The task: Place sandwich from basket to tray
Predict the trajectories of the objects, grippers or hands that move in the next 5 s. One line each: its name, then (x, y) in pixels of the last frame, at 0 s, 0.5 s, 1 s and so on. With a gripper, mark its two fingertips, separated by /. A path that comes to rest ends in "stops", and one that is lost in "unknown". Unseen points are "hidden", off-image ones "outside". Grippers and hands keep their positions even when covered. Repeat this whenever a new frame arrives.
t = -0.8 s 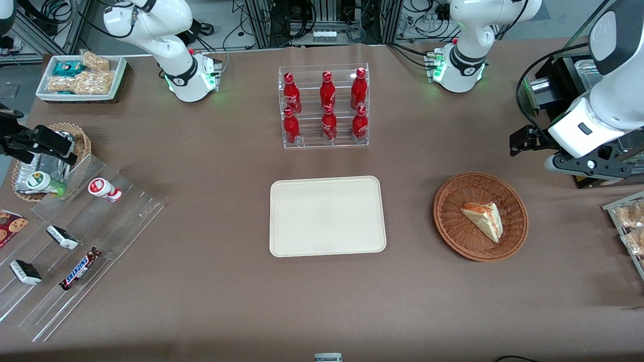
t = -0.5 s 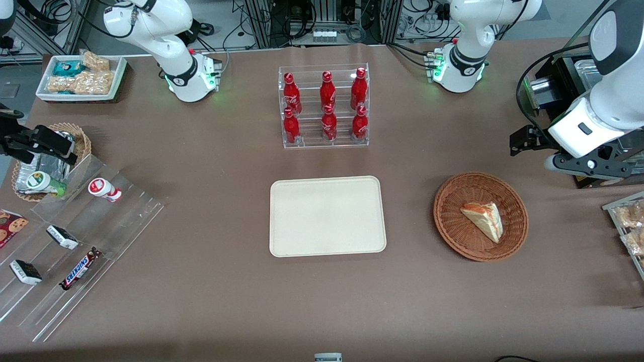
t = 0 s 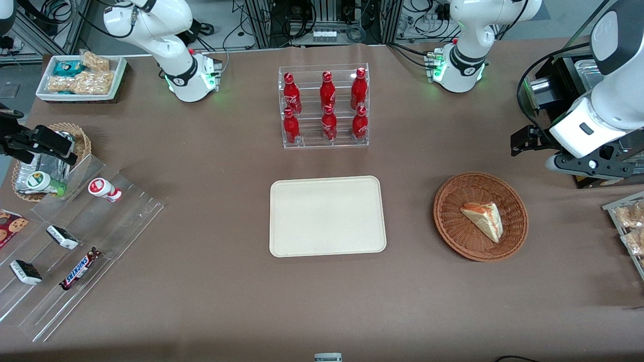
triangular sandwich: (485, 219) (485, 219) (485, 219) (485, 219) (485, 219) (479, 220) (449, 222) (405, 225) (343, 227) (327, 223) (325, 222)
gripper: (514, 153)/(554, 158) (511, 156)/(549, 160) (491, 178)/(525, 179) (483, 197)/(511, 191) (484, 219)/(500, 199) (483, 222)/(491, 210) (476, 222)/(480, 217) (402, 218)/(406, 216) (340, 215)/(344, 214) (324, 210)/(328, 210) (315, 213)/(333, 211)

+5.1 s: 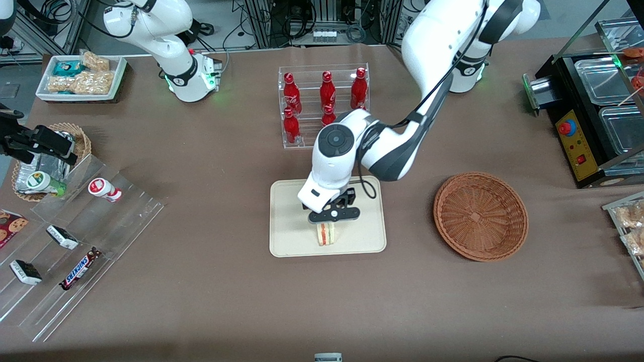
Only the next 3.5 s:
gripper: (315, 211)/(338, 209) (362, 212)/(395, 207) (432, 214)/(466, 209) (490, 190)/(527, 189) (514, 164)/(553, 165) (528, 152)/(569, 155) stops

